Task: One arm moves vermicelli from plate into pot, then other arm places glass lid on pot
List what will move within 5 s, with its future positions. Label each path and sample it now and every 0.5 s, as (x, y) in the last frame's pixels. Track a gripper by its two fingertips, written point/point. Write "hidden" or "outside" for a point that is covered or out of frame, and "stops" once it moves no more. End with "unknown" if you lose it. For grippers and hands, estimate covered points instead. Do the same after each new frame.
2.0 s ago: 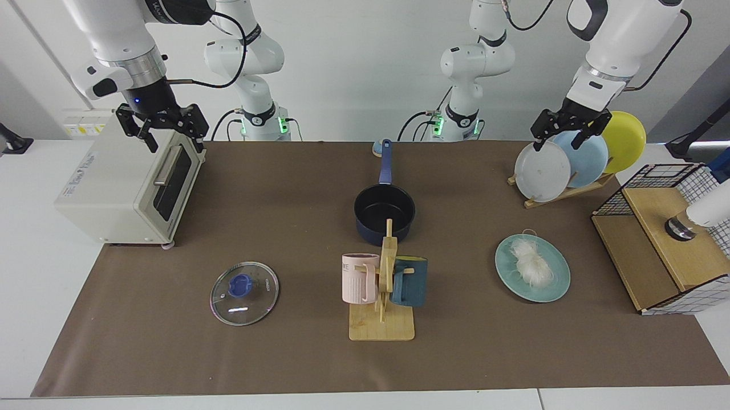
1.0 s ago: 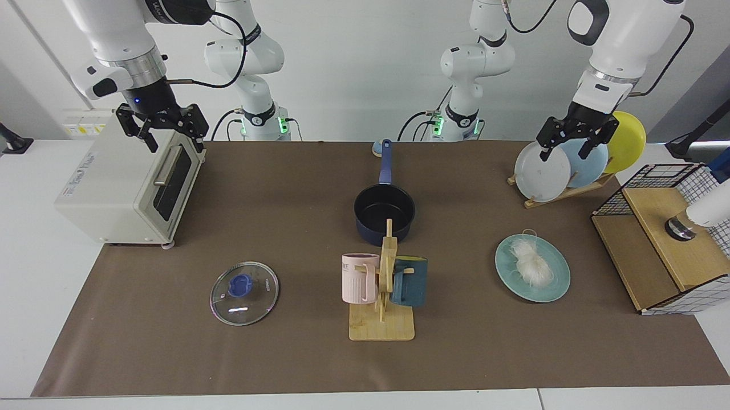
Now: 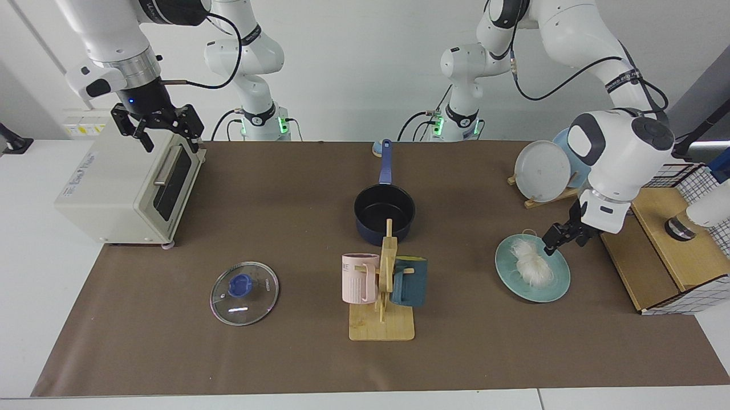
white vermicelli bundle: (530, 261) (530, 261) (530, 261) (530, 261) (526, 253) (516, 235) (431, 213) (386, 203) (384, 208) (385, 215) (385, 216)
glass lid with blue knob: (244, 293) (244, 293) (244, 293) (244, 293) (244, 293) (244, 293) (244, 293) (245, 293) (247, 294) (241, 278) (238, 252)
robot's left gripper: (548, 253)/(577, 245) (537, 281)/(563, 270) (520, 283)/(548, 273) (520, 280)/(545, 274) (529, 279)/(543, 275) (519, 253)/(532, 250) (433, 226)/(447, 223) (380, 202)/(393, 201) (376, 208)/(388, 207) (386, 223)/(398, 222) (382, 223)/(399, 221)
robot's right gripper: (154, 151)/(196, 152) (159, 159)/(201, 160) (178, 211)/(219, 211) (197, 251)/(236, 251) (214, 283)/(251, 283) (226, 291)/(262, 290) (227, 291)/(261, 289) (237, 292)/(255, 291) (241, 293)/(257, 292) (234, 280)/(251, 279) (229, 253)/(247, 252)

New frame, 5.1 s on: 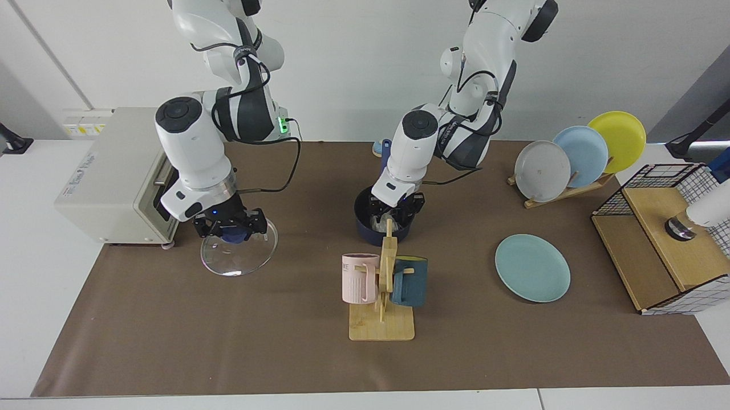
glass lid with blue knob: (238, 245) (248, 206) (291, 176) (339, 164) (373, 175) (381, 183) (384, 202) (387, 209) stops
robot's left gripper: (379, 221)/(401, 220) (399, 214)/(431, 211) (467, 207)/(502, 202) (532, 179)/(567, 176) (549, 173)/(583, 172) (543, 174)/(577, 173) stops
robot's right gripper: (232, 244)/(250, 243) (242, 204)/(259, 203) (286, 174)/(302, 173) (333, 161)/(348, 162) (367, 170)/(382, 173) (376, 178)/(390, 182) (378, 196)/(392, 201) (381, 207)/(395, 211) stops

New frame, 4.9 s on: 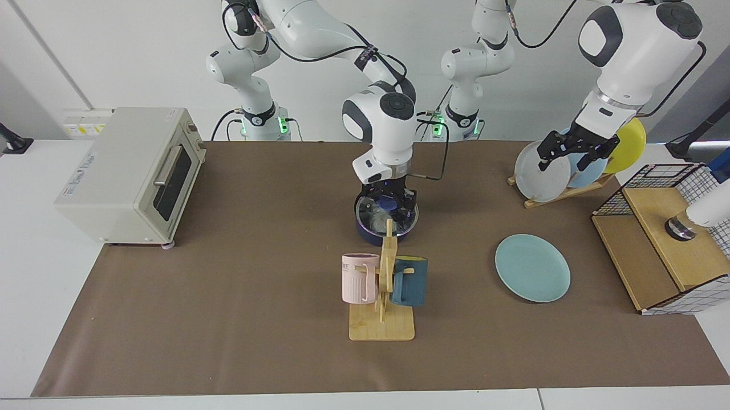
robot's right gripper: (381, 209)/(394, 214) (381, 209)/(394, 213) (379, 207)/(393, 212) (379, 207)/(393, 211) (379, 207)/(393, 211) (379, 205)/(392, 210) (377, 204)/(391, 209) (370, 196)/(397, 205) (365, 178)/(396, 188) (328, 166)/(363, 172) (237, 166)/(277, 168)

